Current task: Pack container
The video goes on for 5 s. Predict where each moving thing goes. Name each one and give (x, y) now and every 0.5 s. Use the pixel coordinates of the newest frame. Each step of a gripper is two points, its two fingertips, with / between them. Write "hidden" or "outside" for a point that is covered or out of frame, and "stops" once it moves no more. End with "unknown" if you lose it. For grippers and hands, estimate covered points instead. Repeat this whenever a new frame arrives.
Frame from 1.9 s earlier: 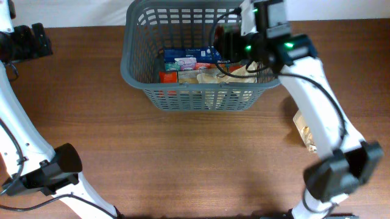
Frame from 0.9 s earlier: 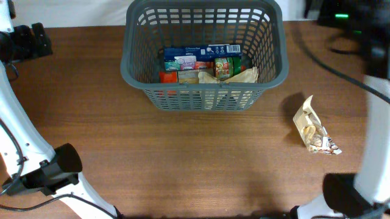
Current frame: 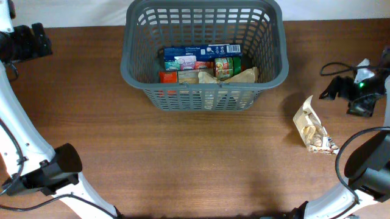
beige snack pouch: (314, 129) (314, 129) (319, 133) (317, 128) (338, 63) (281, 36) (205, 33) (189, 61) (180, 82) stops
robot's right gripper: (322, 98)/(344, 111) (305, 116)/(330, 124) (301, 129)/(326, 139) (306, 141)/(312, 144) (343, 57)/(350, 59) (251, 20)/(257, 17) (200, 34)/(204, 33) (183, 72)/(205, 67) (200, 42)/(230, 35) (338, 15)/(387, 20) (377, 84)/outside

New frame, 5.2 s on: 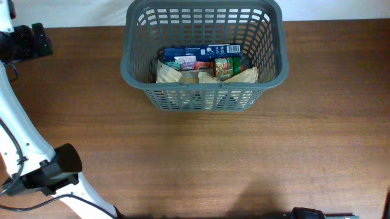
robot's left gripper: (10, 52)/(50, 42) (10, 52)/(50, 42) (10, 52)/(50, 42) (10, 52)/(50, 42) (10, 52)/(50, 42) (10, 52)/(50, 42) (10, 52)/(50, 42) (17, 49)/(57, 40) (30, 13)/(78, 14) (62, 63)/(105, 64) (85, 129)/(122, 128)
robot's right gripper: outside (354, 174)/outside (348, 139)/outside (299, 139)/(334, 143) (281, 148)/(311, 150) (279, 151)/(308, 152) stops

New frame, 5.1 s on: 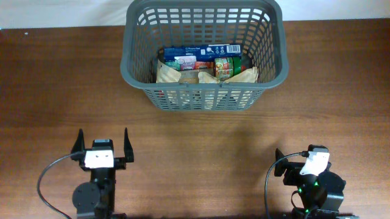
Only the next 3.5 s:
robot's left gripper: (87, 131)/(124, 130) (95, 135)/(129, 135) stops

